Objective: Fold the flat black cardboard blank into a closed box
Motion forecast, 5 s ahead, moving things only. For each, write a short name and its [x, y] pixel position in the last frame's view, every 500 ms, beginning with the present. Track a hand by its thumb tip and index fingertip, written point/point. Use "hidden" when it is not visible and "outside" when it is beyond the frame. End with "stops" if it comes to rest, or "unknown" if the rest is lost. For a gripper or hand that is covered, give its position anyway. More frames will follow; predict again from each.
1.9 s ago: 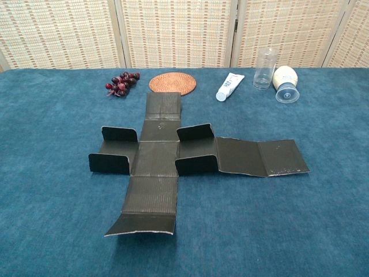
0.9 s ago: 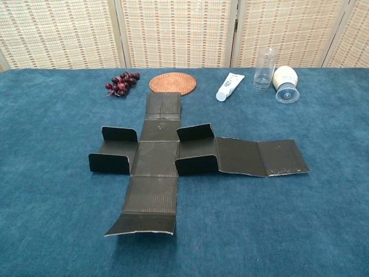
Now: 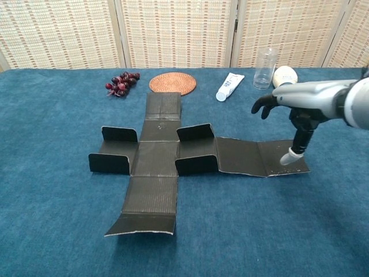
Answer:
left robot hand: outside outside outside outside outside outside outside [0, 144]/[20, 96] [36, 153]/[63, 100] [67, 158]/[98, 102] [81, 163]/[110, 107]
right robot hand: [281, 162]/[253, 112] [256, 170]/[234, 121] [247, 175]/[229, 127] [245, 179]/[227, 132] [242, 178]/[225, 132] [242, 180]/[224, 135] [234, 175]/[218, 133] [238, 171]/[221, 130] [240, 170]/[222, 129] [240, 171]/[221, 130] [235, 171]/[216, 130]

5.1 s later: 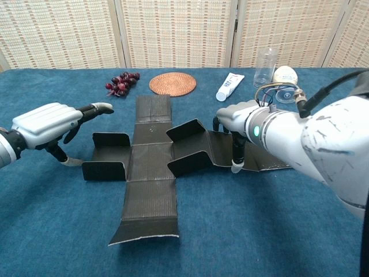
black cardboard box blank: [174, 161] [174, 162] [176, 161] [175, 160] [172, 168] [173, 173] [174, 173] [172, 170] [172, 167] [170, 171] [169, 171]
left robot hand: [82, 163]/[112, 108] [87, 167]/[119, 109] [97, 164]/[126, 104] [107, 160]/[130, 100] [115, 168]/[137, 113] [119, 175]/[142, 121] [124, 176]/[145, 126] [128, 175]/[144, 128] [132, 175]/[145, 130] [135, 179]/[148, 138] [134, 181]/[147, 141]
right robot hand: [235, 171]/[216, 130] [233, 171]/[214, 130] [233, 168]/[212, 127] [229, 159]/[203, 118] [225, 150]/[187, 114] [216, 143]/[168, 114] [209, 136]/[157, 111] [205, 129]/[149, 108] [203, 124]/[147, 105] [195, 122]/[157, 104] [199, 116]/[162, 94]

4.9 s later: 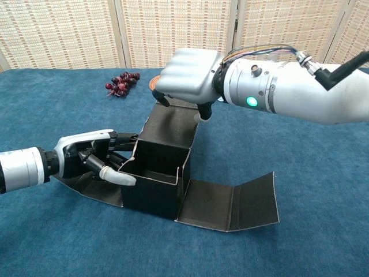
black cardboard box blank: [170, 172] [165, 168] [150, 150] [130, 113] [127, 98] [129, 92] [134, 94] [135, 100] [132, 115] [134, 123] [130, 141]
left robot hand: [135, 182]/[148, 141] [132, 180]/[144, 141] [116, 154]/[130, 125] [95, 111]/[108, 99] [95, 91]/[108, 84] [96, 83]/[110, 78] [105, 80]/[118, 77] [110, 89]/[123, 82] [113, 108]/[127, 92] [118, 126]/[129, 103] [123, 151]/[136, 119]
right robot hand: [196, 119]/[157, 98] [210, 103]/[179, 78] [243, 100]/[213, 61] [264, 108]/[232, 31] [251, 108]/[226, 28] [251, 113]/[228, 33] [218, 122]/[194, 40] [191, 115]/[163, 30] [170, 106]/[137, 21] [170, 116]/[134, 51] [171, 145]/[131, 98]

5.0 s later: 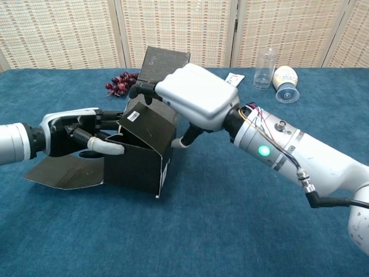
black cardboard box blank: [130, 140] [130, 147] [130, 150] [131, 151] [131, 154] [131, 156] [130, 155] [129, 154] [130, 152] stops
left robot hand: [123, 150]/[136, 118] [115, 171]/[132, 131] [113, 173]/[131, 133] [113, 175]/[132, 134] [113, 178]/[134, 136] [113, 179]/[134, 137] [111, 181]/[132, 137] [109, 184]/[131, 137] [112, 187]/[132, 137] [116, 186]/[133, 135] [110, 182]/[129, 130]
right robot hand: [171, 144]/[131, 96] [165, 157]/[123, 121] [162, 162]/[126, 136] [161, 164]/[130, 145] [159, 167]/[128, 150] [158, 169]/[129, 155] [159, 171]/[136, 161] [160, 173]/[141, 165] [165, 170]/[143, 158] [182, 155]/[135, 125] [201, 161]/[160, 107]

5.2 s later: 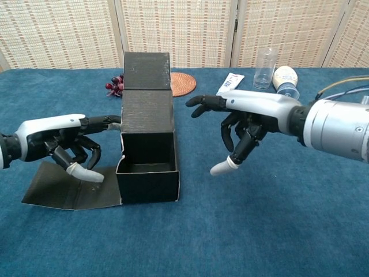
black cardboard box blank: [133, 150] [131, 158] [130, 155] [128, 156] [133, 133] [149, 73] [145, 54] [137, 59] [128, 71] [125, 84] [119, 85]
left robot hand: [103, 179]/[126, 127] [88, 152]/[115, 100] [81, 143]/[108, 91] [76, 137]/[103, 86] [57, 108]/[75, 58] [27, 86]/[31, 39] [56, 75]/[49, 23] [75, 56]/[56, 2] [75, 53]/[70, 0] [84, 62]/[99, 4] [81, 80]/[120, 25]
right robot hand: [211, 172]/[186, 104] [195, 188]/[182, 129] [180, 189]/[175, 131] [162, 191]/[163, 131] [152, 166]/[165, 117] [165, 98]/[188, 73] [159, 77]/[186, 66] [148, 90]/[176, 73] [140, 105]/[168, 79] [133, 115]/[157, 84] [127, 117]/[150, 83]

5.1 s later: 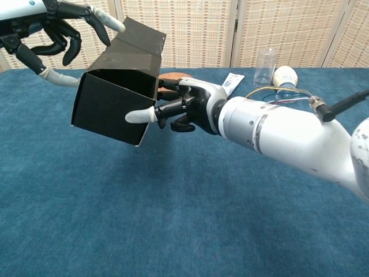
black cardboard box blank: [118, 85] [116, 85] [116, 85] [118, 92] [120, 101] [120, 100] [115, 94] [110, 91] [118, 97] [128, 114] [134, 136]
left robot hand: [81, 83]/[124, 29] [79, 87]/[128, 48] [81, 84]/[128, 61] [85, 96]/[118, 89] [87, 113]/[111, 105] [89, 115]/[111, 107] [80, 88]/[100, 95] [71, 69]/[94, 89] [64, 74]/[103, 61] [45, 76]/[89, 39] [18, 72]/[57, 35]
right robot hand: [126, 118]/[149, 83] [122, 118]/[145, 81] [121, 119]/[143, 82] [120, 120]/[143, 83] [120, 121]/[141, 82] [120, 120]/[139, 80] [120, 118]/[140, 79] [120, 119]/[140, 81] [128, 129]/[145, 87] [137, 148]/[150, 102] [142, 171]/[153, 120]

